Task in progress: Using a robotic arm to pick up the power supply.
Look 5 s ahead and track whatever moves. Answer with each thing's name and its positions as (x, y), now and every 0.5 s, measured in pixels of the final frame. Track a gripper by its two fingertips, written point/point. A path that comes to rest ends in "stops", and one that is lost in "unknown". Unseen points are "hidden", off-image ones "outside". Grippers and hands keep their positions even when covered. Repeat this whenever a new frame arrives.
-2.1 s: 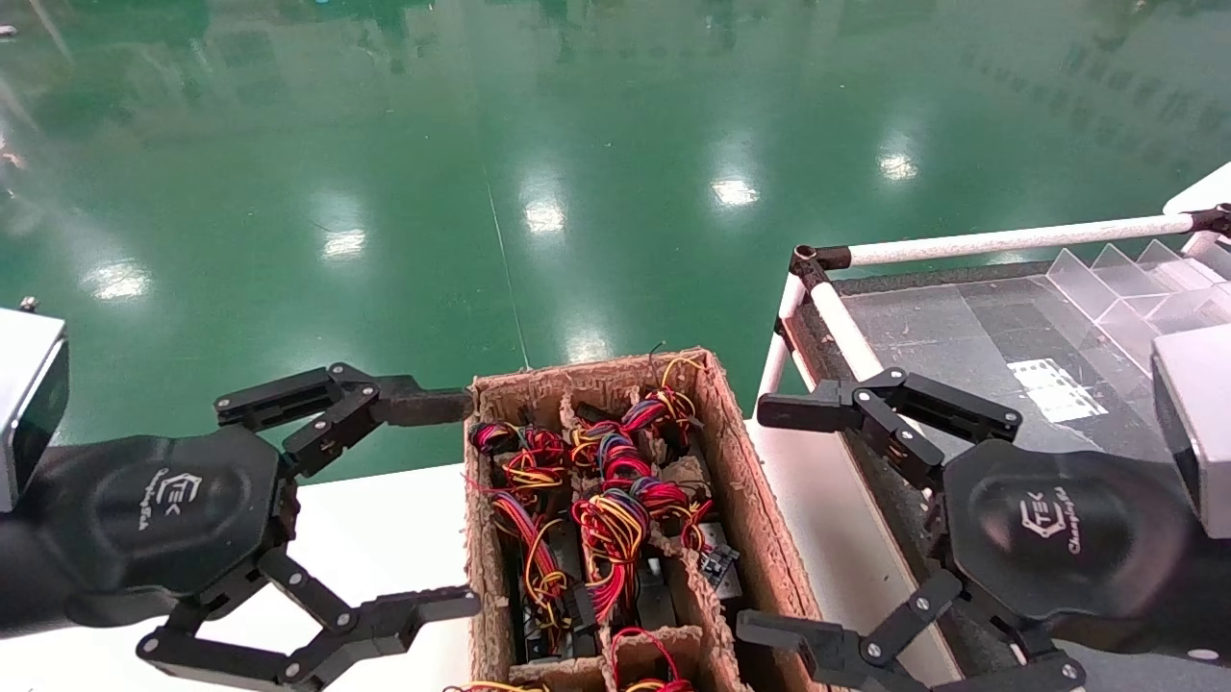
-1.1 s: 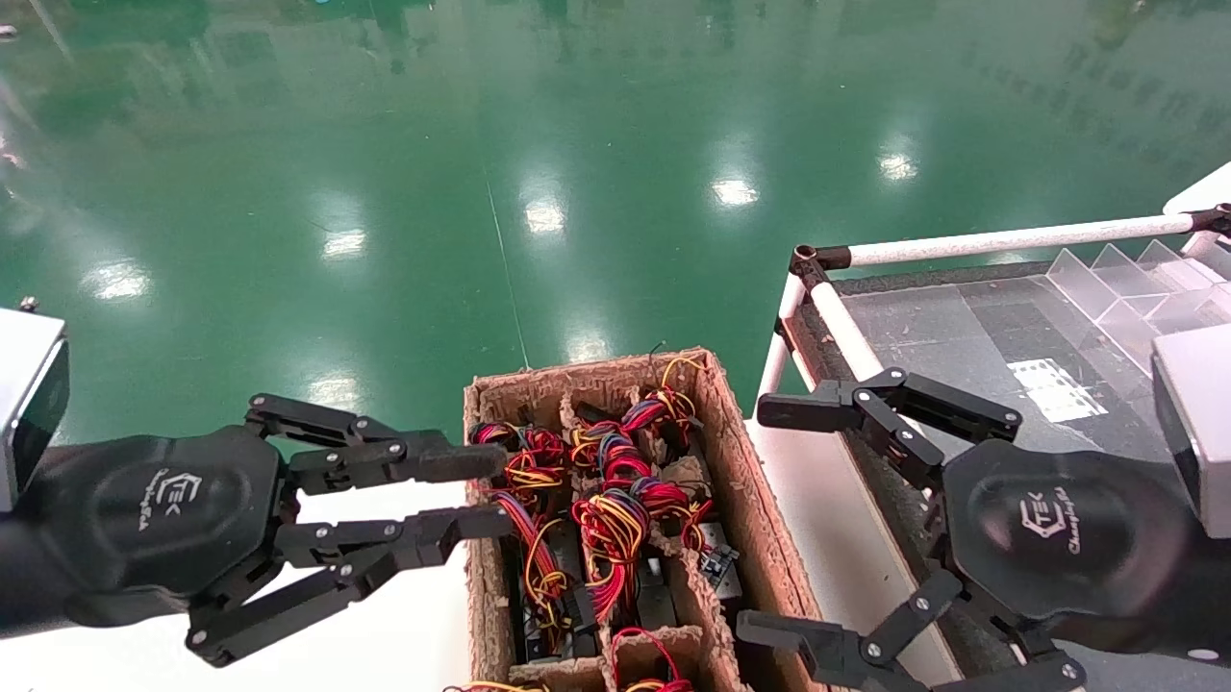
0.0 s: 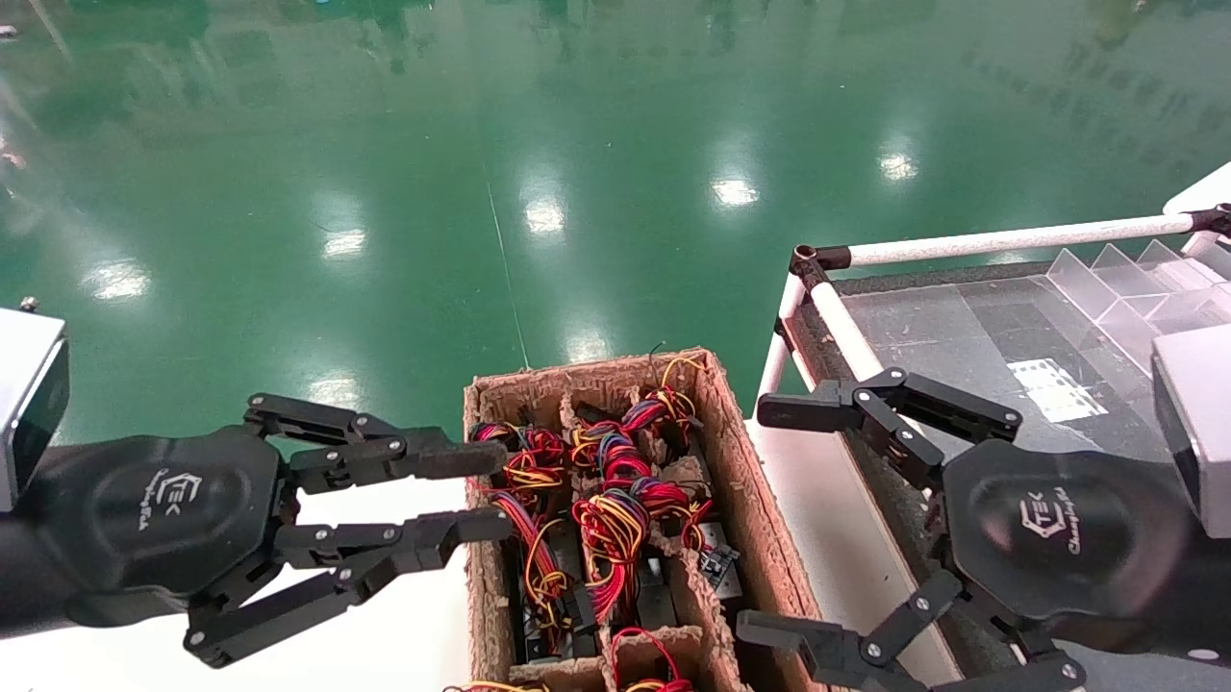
grey power supply with cables: (700, 559) (700, 559) (700, 559) (700, 559) (700, 559) (700, 558) (698, 553) (701, 516) (714, 438) (727, 444) (754, 386)
brown cardboard divider: (685, 581) (685, 581) (685, 581) (685, 581) (685, 581) (685, 581) (685, 581) (686, 575) (716, 542) (704, 538) (696, 536)
robot's left gripper: (508, 509)/(508, 474) (499, 548)/(499, 441) (476, 594)/(479, 410) (465, 610)/(471, 401) stops
robot's right gripper: (746, 621)/(757, 450) (734, 538)/(757, 414) (715, 507)/(745, 420) (687, 531)/(715, 457) (670, 535)/(695, 464) (660, 524)/(678, 475) (658, 506)/(665, 486) (668, 448)/(673, 437) (684, 369)/(690, 357) (715, 342)/(721, 330) (776, 246)/(783, 235)

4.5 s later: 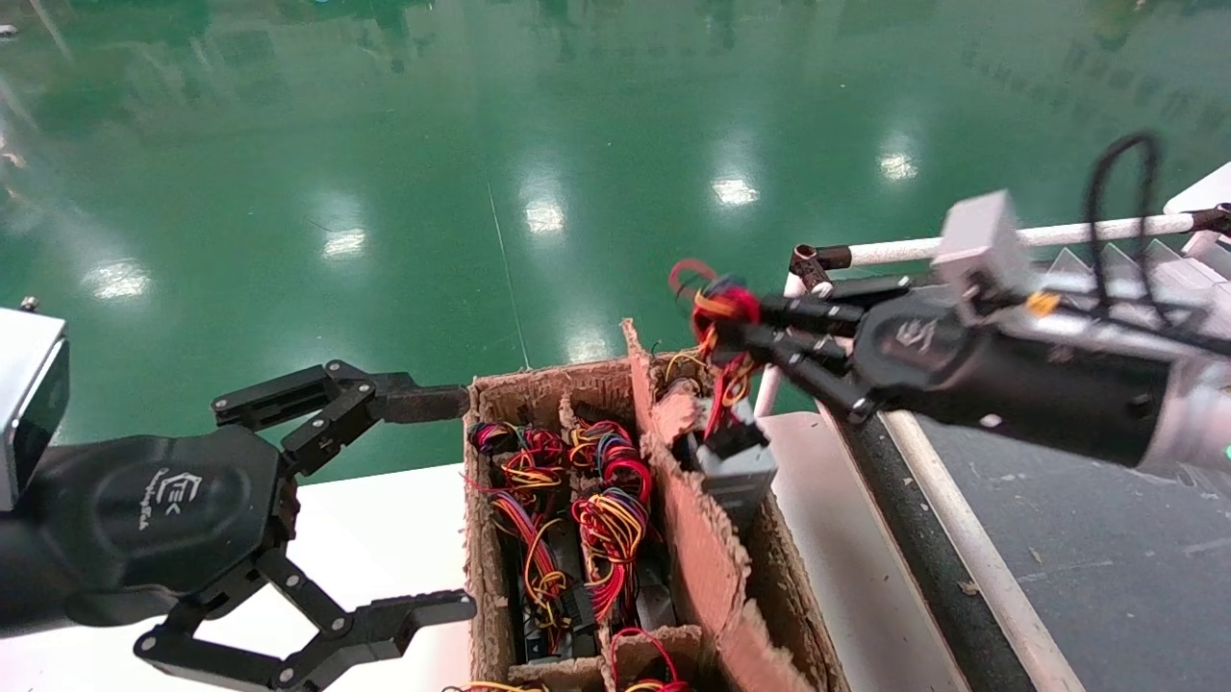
grey power supply with cables: (727, 444) (754, 386) (835, 279) (927, 256) (957, 269) (988, 255) (964, 270) (906, 271) (889, 263) (876, 258) (874, 259)
brown cardboard divider: (704, 538) (696, 536) (724, 551) stops
robot's right gripper: (715, 342)/(721, 330) (776, 246)/(783, 235) (885, 110)/(895, 99) (962, 120)/(972, 111) (992, 135)/(1002, 126) (1036, 123)/(1047, 114) (978, 149)/(988, 141) (898, 147)/(907, 139) (875, 146)/(884, 138) (885, 153)/(897, 142) (874, 162)/(902, 138)

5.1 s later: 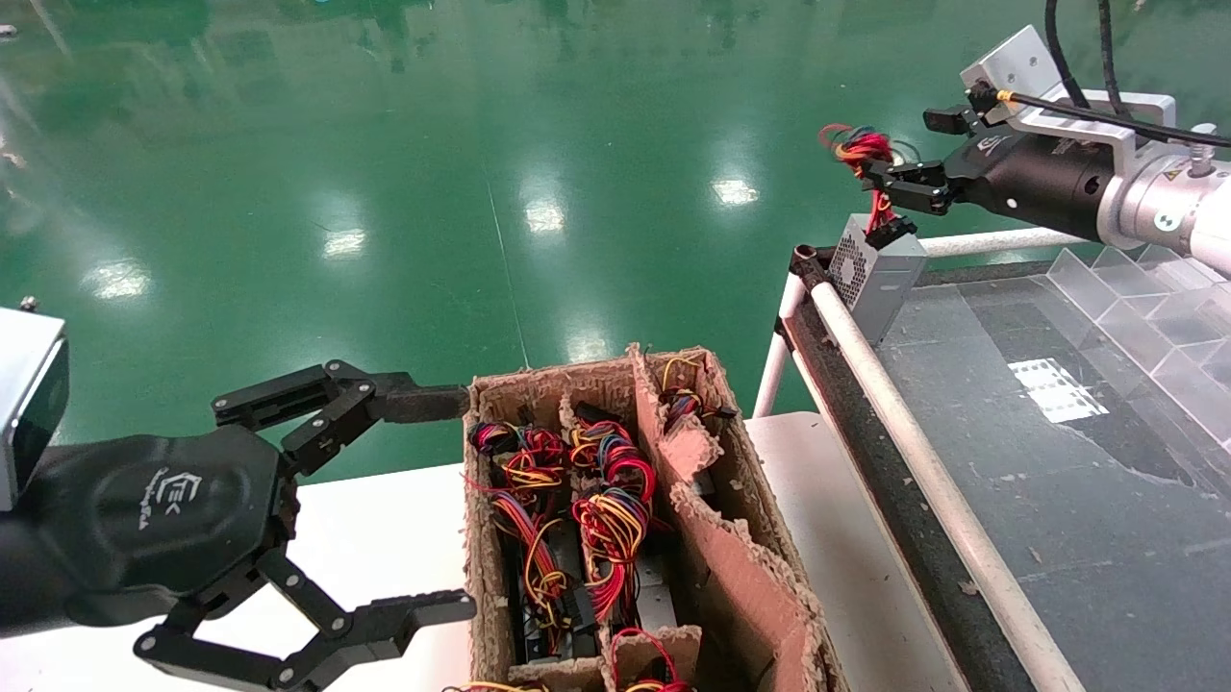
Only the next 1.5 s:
robot's right gripper: (868, 165)/(902, 137) (857, 146)/(914, 110) (862, 123)/(928, 82) (845, 155)/(906, 104)

